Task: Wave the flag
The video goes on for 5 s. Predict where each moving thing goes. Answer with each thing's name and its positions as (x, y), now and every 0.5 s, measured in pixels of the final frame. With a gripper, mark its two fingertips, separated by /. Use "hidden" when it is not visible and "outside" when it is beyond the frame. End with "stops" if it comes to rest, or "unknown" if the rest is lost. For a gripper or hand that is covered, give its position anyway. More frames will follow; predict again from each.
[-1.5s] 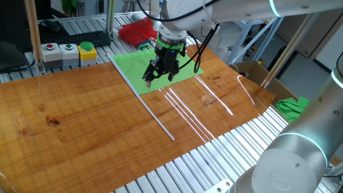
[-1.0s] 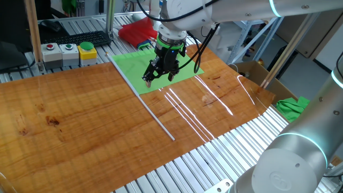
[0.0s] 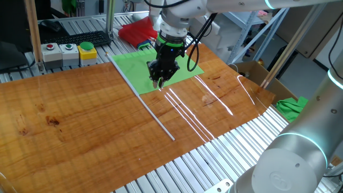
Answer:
gripper: (155, 87)/(159, 87) (157, 87)/(157, 87) (156, 88)/(156, 88) (153, 90)/(153, 90) (146, 97)/(152, 96) (144, 101)/(153, 99) (144, 106)/(153, 104) (145, 109)/(153, 107) (145, 111)/(153, 108) stops

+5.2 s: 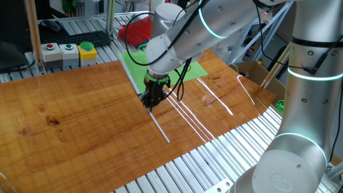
green flag on white stick: (159, 75) (161, 73) (164, 72) (165, 70) (162, 66) (157, 59) (155, 52) (153, 47) (148, 45) (139, 50) (139, 56)
gripper: (148, 111)/(151, 111) (149, 110)/(150, 110) (151, 100)/(151, 100) (158, 88)/(159, 87) (166, 73)/(167, 73) (172, 61)/(173, 60) (178, 52)/(179, 52) (186, 48)/(187, 47) (188, 46)/(188, 45) (177, 50)/(178, 49) (168, 54)/(169, 53)

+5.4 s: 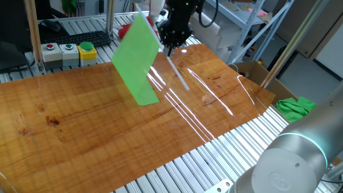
green flag on white stick: (140, 61) (143, 64) (145, 67) (145, 61) (145, 55) (144, 49) (145, 44) (154, 37) (160, 30) (163, 30) (160, 32)
gripper: (165, 56)/(166, 56) (165, 56)/(166, 56) (167, 54)/(168, 54) (168, 53)/(170, 53) (169, 53)/(170, 53) (169, 53)/(171, 53) (173, 46)/(174, 46) (180, 29)/(182, 29) (186, 19)/(187, 19) (200, 14)/(201, 13) (194, 13)/(195, 13)

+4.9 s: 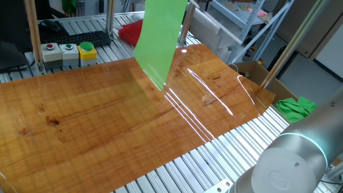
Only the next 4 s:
green flag on white stick: (162, 32) (153, 35) (150, 34) (150, 31) (155, 27) (151, 31) (151, 34) (153, 36) (153, 36)
gripper: (197, 12)/(198, 12) (180, 13)/(181, 13) (173, 18)/(175, 18) (182, 13)/(183, 13) (188, 14)/(189, 14) (188, 14)/(189, 14) (186, 16)/(188, 16) stops

